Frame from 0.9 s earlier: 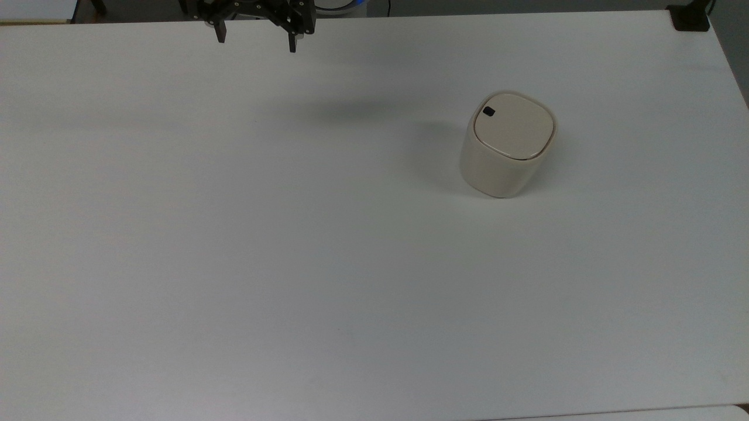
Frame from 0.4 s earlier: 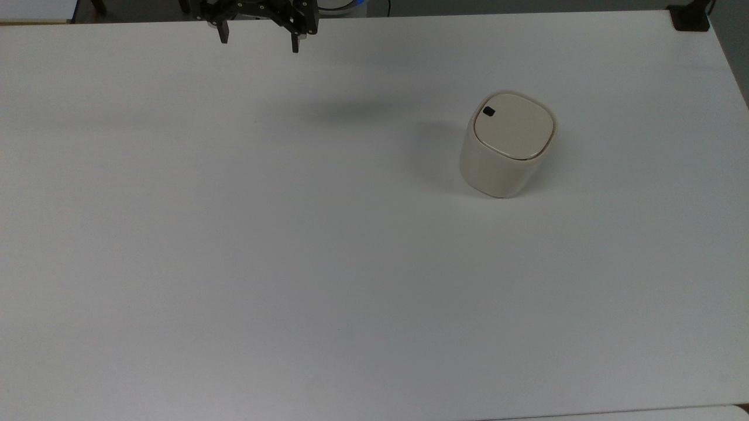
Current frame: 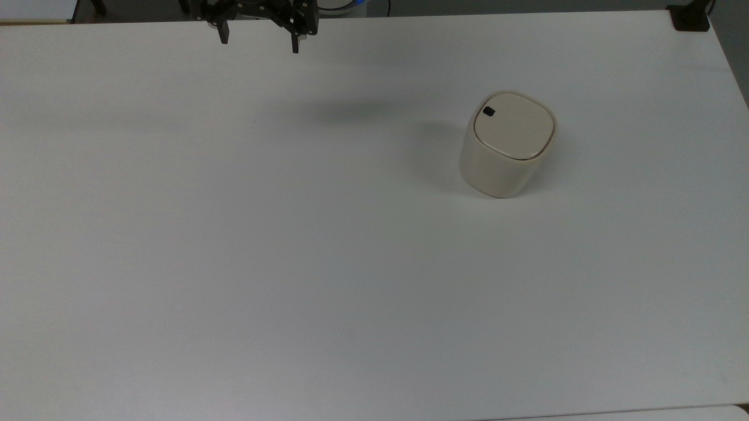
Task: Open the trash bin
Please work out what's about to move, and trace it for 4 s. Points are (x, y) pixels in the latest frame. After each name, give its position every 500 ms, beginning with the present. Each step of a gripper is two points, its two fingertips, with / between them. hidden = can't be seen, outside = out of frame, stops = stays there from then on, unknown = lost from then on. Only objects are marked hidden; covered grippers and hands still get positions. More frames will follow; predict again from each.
gripper: (229, 41)/(293, 49) (248, 53)/(289, 54) (346, 81)/(347, 81) (460, 111)/(461, 110) (498, 105)/(498, 104) (510, 108)/(510, 107) (486, 101)/(487, 100) (342, 84)/(358, 79) (246, 54)/(309, 61)

